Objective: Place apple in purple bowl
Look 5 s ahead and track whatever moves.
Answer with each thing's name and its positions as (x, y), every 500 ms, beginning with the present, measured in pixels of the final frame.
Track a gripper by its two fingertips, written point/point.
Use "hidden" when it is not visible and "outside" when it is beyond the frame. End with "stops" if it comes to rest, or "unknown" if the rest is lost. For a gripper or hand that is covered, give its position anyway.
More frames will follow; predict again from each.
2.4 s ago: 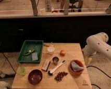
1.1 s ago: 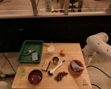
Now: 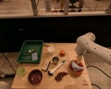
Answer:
robot's right gripper: (78, 62)/(75, 51) (73, 61)/(71, 50) (71, 61)/(68, 50) (69, 60)/(66, 50) (69, 60)/(66, 50) (69, 59)/(65, 50) (69, 59)/(64, 50) (69, 59)/(64, 50) (69, 58)/(63, 50) stops

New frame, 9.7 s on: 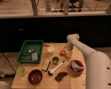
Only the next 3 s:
robot's right gripper: (70, 57)/(64, 50) (70, 57)/(64, 50) (70, 57)/(64, 50) (71, 57)/(64, 50) (70, 56)/(63, 49) (68, 56)/(61, 49) (66, 56)/(61, 52)

